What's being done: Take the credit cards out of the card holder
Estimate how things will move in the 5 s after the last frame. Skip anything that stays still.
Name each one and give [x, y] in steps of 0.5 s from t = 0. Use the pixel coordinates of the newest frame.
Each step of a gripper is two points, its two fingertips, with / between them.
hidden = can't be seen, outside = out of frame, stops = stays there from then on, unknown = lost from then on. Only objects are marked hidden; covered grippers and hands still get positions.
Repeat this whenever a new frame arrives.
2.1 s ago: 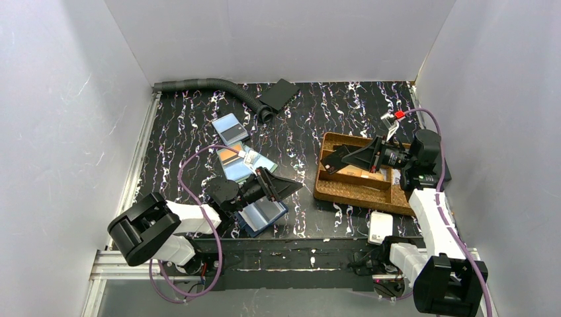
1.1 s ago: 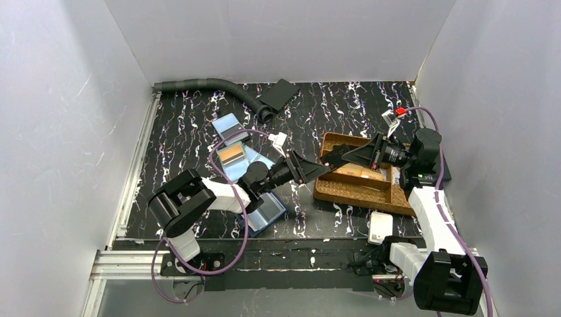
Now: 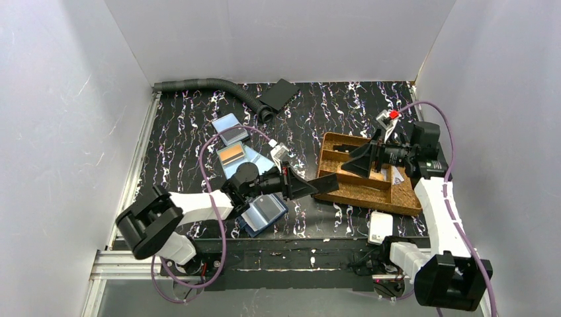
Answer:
black credit card: [323, 185] [323, 188] [329, 182] [343, 166] [348, 157] [354, 149] stops
robot's left gripper: [317, 190]/[317, 190] [316, 194]/[316, 195] [316, 192]/[317, 192] [278, 168]/[290, 178] [271, 177]/[283, 185] [270, 177]/[283, 184] [268, 181]/[281, 186] [267, 190]/[277, 186] [268, 201]/[282, 195] [257, 204]/[277, 198] [254, 200]/[277, 190]
robot's right gripper: [341, 165]/[348, 154] [329, 187]/[330, 173] [327, 185]/[327, 185] [353, 157]/[353, 157] [362, 132]/[362, 132] [360, 142]/[360, 142] [360, 146]/[363, 144] [366, 143]/[370, 140] [358, 161]/[363, 156] stops

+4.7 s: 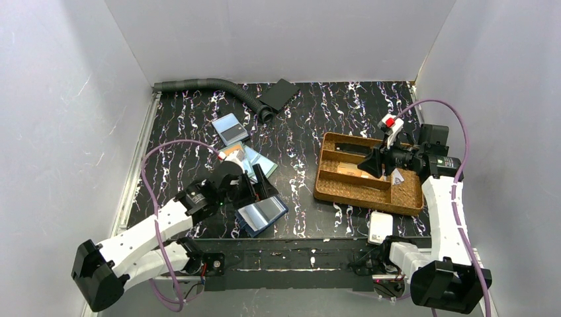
robot's left gripper: [256, 199]/[277, 191] [258, 203]/[280, 193] [260, 208]/[281, 196] [259, 210]/[279, 198] [256, 213]/[276, 202] [257, 212]/[276, 201] [258, 214]/[277, 203] [263, 211]/[279, 202] [260, 214]/[276, 205] [256, 217]/[271, 208] [253, 217]/[267, 209]
robot's right gripper: [357, 165]/[364, 158] [349, 164]/[354, 159] [319, 181]/[321, 174] [313, 186]/[314, 179] [314, 187]/[315, 180] stops

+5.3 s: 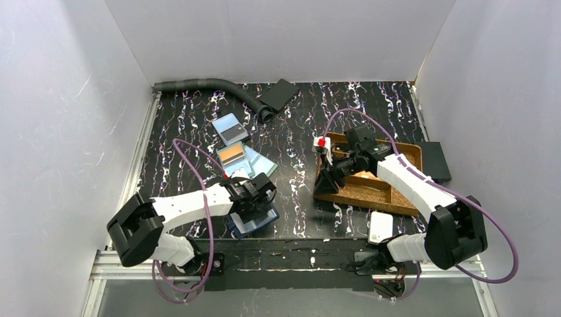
dark blue card holder: [253, 216] [253, 215] [260, 209] [272, 202] [270, 203] [268, 205] [267, 206] [266, 209] [266, 212] stops
robot's left gripper: [253, 216]/[265, 209] [256, 212]/[262, 209] [265, 206]/[270, 204] [276, 199]/[281, 197] [271, 204]/[277, 202] [268, 207]/[273, 205] [267, 207]/[272, 205] [266, 209]/[274, 207] [263, 211]/[272, 208] [259, 212]/[272, 208] [261, 210]/[276, 204]
robot's right gripper: [313, 193]/[314, 186] [308, 200]/[308, 192] [303, 199]/[302, 191] [291, 198]/[292, 194] [280, 200]/[283, 194] [275, 197]/[279, 192] [273, 199]/[276, 196] [272, 198]/[272, 198] [273, 200]/[273, 200] stops

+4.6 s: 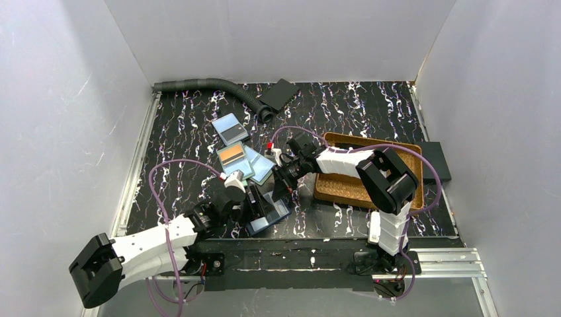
dark blue card holder: [266, 213] [265, 214] [264, 215] [264, 214] [265, 213] [265, 210] [265, 208] [268, 206] [272, 202] [275, 196] [277, 191]
black credit card with chip: hidden hidden hidden hidden hidden [255, 212] [256, 210] [261, 207] [268, 203] [273, 198] [278, 194]
robot's left gripper: [259, 212]/[273, 207] [260, 210]/[275, 204] [257, 211]/[266, 206] [252, 215]/[260, 211] [250, 218]/[254, 216] [255, 214]/[256, 214] [256, 210]/[257, 210] [263, 209]/[263, 209] [275, 203]/[276, 203] [278, 197]/[279, 197] [279, 196]/[279, 196]
robot's right gripper: [271, 201]/[271, 201] [269, 203]/[269, 203] [269, 202]/[269, 202] [269, 201]/[269, 201] [269, 201]/[269, 201] [272, 199]/[272, 199] [275, 195]/[275, 195] [288, 181]/[292, 169] [289, 199]/[288, 189] [285, 192]/[284, 187] [284, 190]/[284, 186]

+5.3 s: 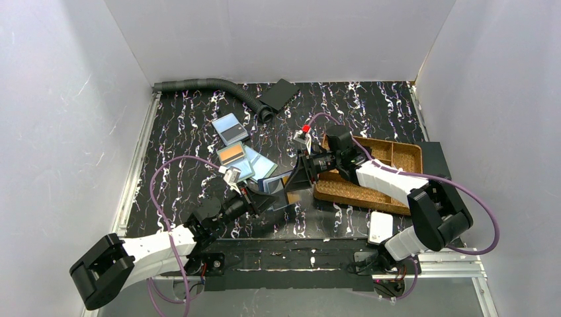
dark blue card holder: [277, 191] [276, 190] [277, 190] [269, 188] [260, 186] [260, 206] stops
black credit card with chip: [278, 194] [278, 192] [278, 191] [282, 190] [287, 189] [292, 184] [297, 181] [301, 187] [299, 187] [295, 185] [283, 183]
robot's left gripper: [279, 196]/[279, 196] [279, 194]/[279, 194] [277, 192]/[278, 193] [273, 192]/[273, 193] [262, 185]/[263, 185] [254, 205]/[254, 205] [227, 224]/[242, 212] [249, 205]/[263, 205] [281, 190]/[294, 194] [297, 193]/[298, 193] [282, 193]/[283, 193]
robot's right gripper: [284, 189]/[284, 186] [284, 188]/[284, 186] [284, 187]/[284, 187] [285, 187]/[285, 187] [292, 187]/[292, 187] [298, 181]/[298, 181] [302, 178]/[302, 178] [307, 184]/[307, 184] [304, 183]/[304, 183] [303, 181]/[303, 181] [309, 175]/[311, 157]

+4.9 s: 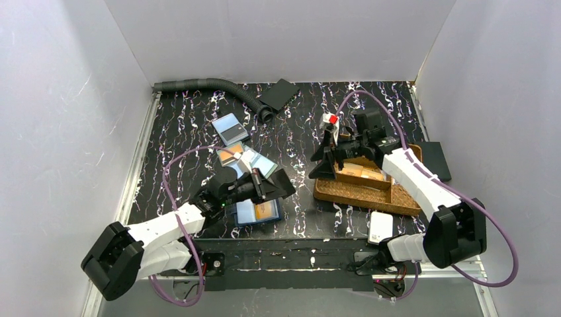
black credit card with chip: [282, 183] [287, 183] [290, 173] [291, 175] [301, 178] [306, 170] [312, 156] [315, 152] [316, 152] [315, 156] [307, 169]
robot's left gripper: [286, 192]/[286, 192] [290, 187]/[290, 186] [295, 175]/[295, 174] [294, 178]/[293, 168] [280, 194]/[278, 176] [268, 184]/[272, 186] [275, 181]/[283, 180] [288, 180]/[295, 178] [301, 169]/[306, 166] [310, 158]/[310, 157] [297, 179]/[297, 179]
robot's right gripper: [308, 176]/[309, 160] [312, 192]/[303, 166] [301, 184]/[295, 166] [297, 173]/[297, 173] [306, 178]/[306, 178] [311, 164]/[311, 164] [320, 155]/[320, 155] [322, 153]/[322, 153] [322, 154]/[322, 154] [323, 155]/[323, 155] [324, 161]/[331, 150]

